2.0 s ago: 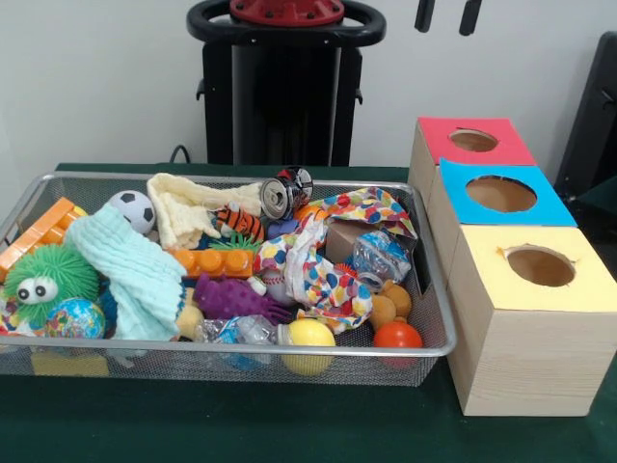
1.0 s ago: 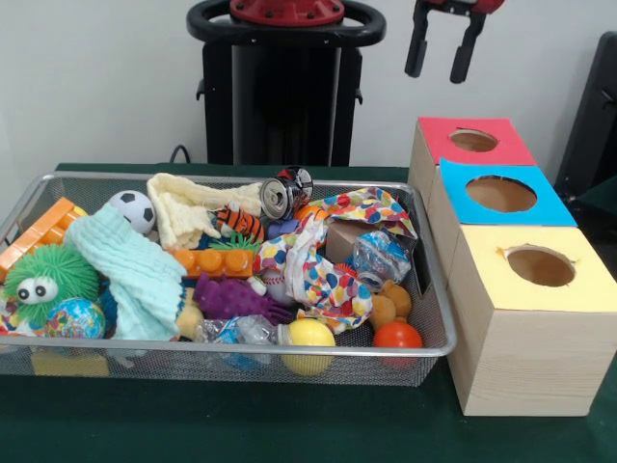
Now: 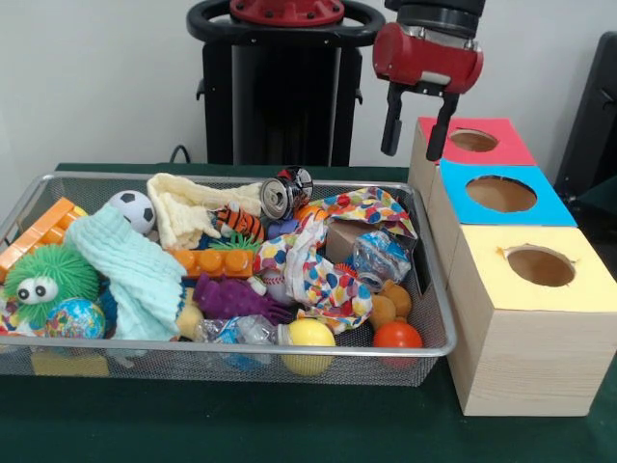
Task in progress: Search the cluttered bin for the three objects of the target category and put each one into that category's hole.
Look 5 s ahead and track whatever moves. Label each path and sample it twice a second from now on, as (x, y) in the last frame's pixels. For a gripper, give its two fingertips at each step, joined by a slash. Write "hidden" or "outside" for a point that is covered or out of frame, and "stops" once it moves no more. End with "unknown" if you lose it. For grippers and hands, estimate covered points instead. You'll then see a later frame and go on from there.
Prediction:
gripper: (423, 158)/(391, 155) (406, 179)/(375, 175) (384, 195)/(353, 192) (381, 208)/(350, 206) (375, 219)/(343, 217) (372, 222)/(342, 222) (375, 227)/(346, 228) (390, 234)/(361, 237) (406, 236)/(377, 240) (403, 232)/(375, 235) (397, 228)/(370, 230)

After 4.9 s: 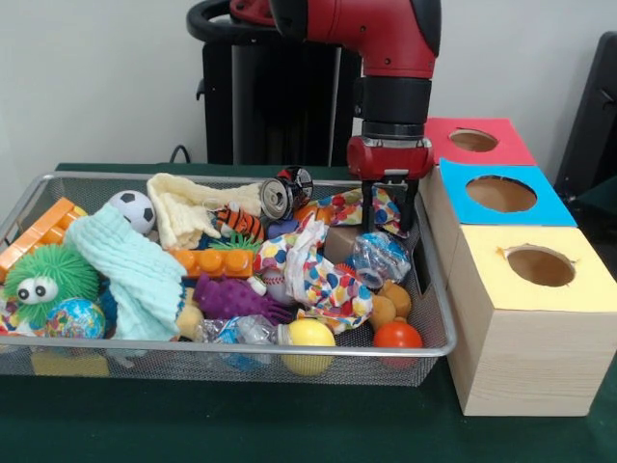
polka-dot wrapping paper: (362, 209) (353, 207) (349, 205) (345, 205) (347, 209) (349, 211) (349, 209) (349, 208) (350, 208) stops
small brown cardboard box: (344, 244) (340, 243) (340, 242) (336, 244) (335, 250) (334, 251) (337, 250) (338, 250) stops
gripper: (399, 228)/(372, 229) (387, 225)/(360, 226) (371, 219)/(344, 218) (358, 230)/(330, 229) (366, 241)/(337, 241) (378, 248)/(348, 250) (394, 251)/(365, 254) (398, 251)/(368, 255) (398, 251)/(368, 254) (399, 248)/(368, 252) (402, 239)/(370, 242)

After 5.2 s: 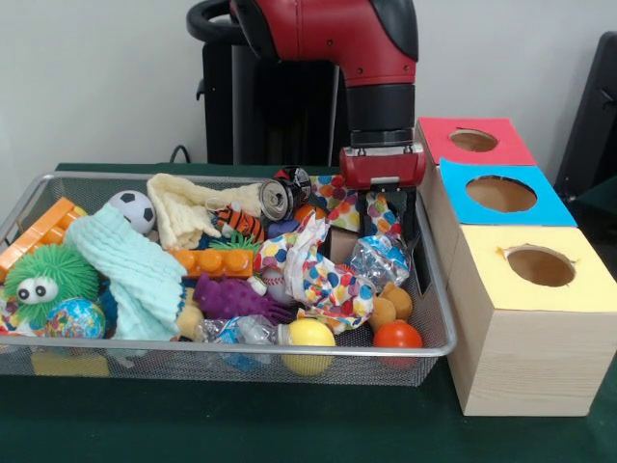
polka-dot wrapping paper: (355, 205) (356, 205) (356, 205) (351, 205) (350, 208) (354, 213) (359, 212) (365, 212) (367, 211) stops
crushed plastic water bottle: (379, 262) (379, 262) (379, 262) (379, 262) (378, 265) (378, 270) (381, 273) stops
gripper: (403, 237)/(372, 239) (402, 235)/(371, 237) (400, 236)/(368, 237) (390, 236)/(359, 236) (387, 240)/(355, 239) (385, 245)/(353, 244) (400, 244)/(367, 245) (407, 248)/(375, 250) (408, 249)/(375, 252) (408, 245)/(374, 248) (404, 234)/(370, 236)

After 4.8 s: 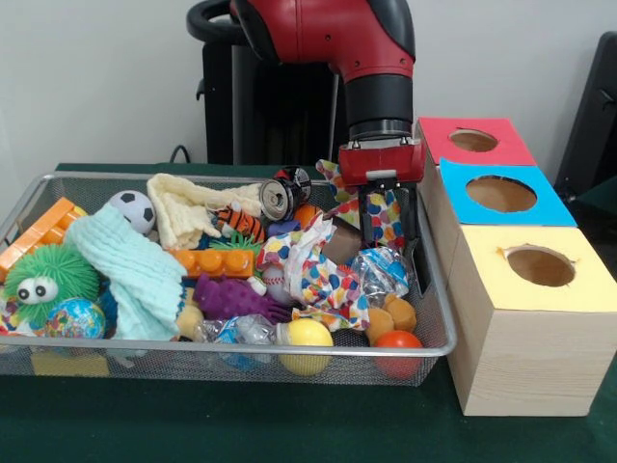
polka-dot wrapping paper: (367, 207) (367, 208) (368, 215) (368, 217) (368, 219) (368, 220) (369, 224) (370, 229) stops
gripper: (405, 237)/(371, 239) (401, 236)/(368, 238) (396, 243)/(364, 244) (397, 245)/(365, 247) (398, 247)/(366, 250) (399, 250)/(366, 252) (399, 255)/(366, 258) (399, 262)/(367, 265) (400, 266)/(367, 269) (400, 263)/(368, 267) (401, 261)/(368, 265)

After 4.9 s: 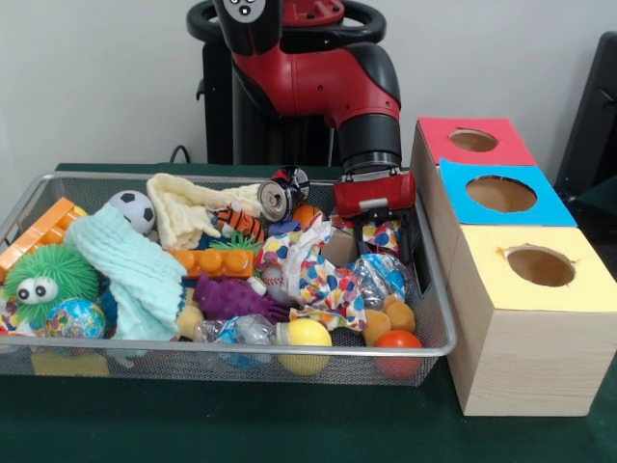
polka-dot wrapping paper: (371, 231) (372, 230) (373, 230) (373, 230) (373, 230) (375, 230) (374, 230) (370, 231) (365, 232) (356, 230) (359, 229)
small brown cardboard box: (337, 249) (338, 249) (340, 249) (341, 249) (341, 249) (347, 250) (346, 249) (336, 249) (329, 250) (320, 251) (320, 250)
gripper: (401, 261)/(368, 265) (402, 261)/(369, 265) (405, 259)/(372, 264) (406, 258)/(374, 263) (406, 258)/(374, 263) (390, 260)/(390, 260) (391, 261)/(391, 261) (396, 261)/(366, 264) (396, 261)/(365, 265) (390, 260)/(358, 264) (371, 255)/(339, 259)

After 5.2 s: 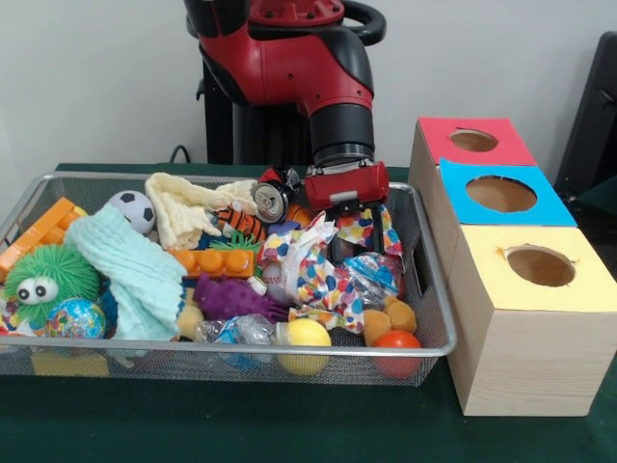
polka-dot wrapping paper: (363, 229) (366, 230) (369, 227) (373, 221) (375, 207) (372, 207) (371, 206) (371, 206) (371, 206) (372, 207) (380, 212)
small brown cardboard box: (322, 250) (326, 249) (329, 248) (334, 246) (337, 244) stops
gripper: (372, 255)/(341, 259) (378, 255)/(346, 260) (380, 252)/(349, 257) (402, 241)/(372, 246) (406, 213)/(375, 218) (405, 196)/(374, 199) (401, 188)/(371, 190) (393, 182)/(363, 183) (377, 173)/(346, 172) (367, 172)/(338, 170) (374, 185)/(345, 184)

